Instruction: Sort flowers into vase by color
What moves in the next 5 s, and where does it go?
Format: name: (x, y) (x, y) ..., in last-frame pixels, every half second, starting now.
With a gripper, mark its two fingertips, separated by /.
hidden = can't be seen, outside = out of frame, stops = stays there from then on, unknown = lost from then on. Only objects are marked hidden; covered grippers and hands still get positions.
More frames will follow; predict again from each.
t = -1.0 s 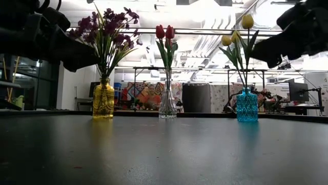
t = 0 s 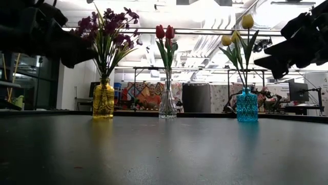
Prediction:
left gripper: (98, 54)/(92, 44) (86, 23)/(80, 16) (78, 8)/(77, 6) (80, 19)/(79, 17) (84, 37)/(82, 35) (84, 40)/(82, 38) (82, 39)/(80, 36) stops
right gripper: (254, 62)/(264, 50) (254, 49)/(266, 37) (255, 41)/(261, 32) (256, 33)/(254, 28) (255, 36)/(253, 30) (255, 38)/(253, 33) (253, 45)/(254, 38) (251, 56)/(254, 47) stops

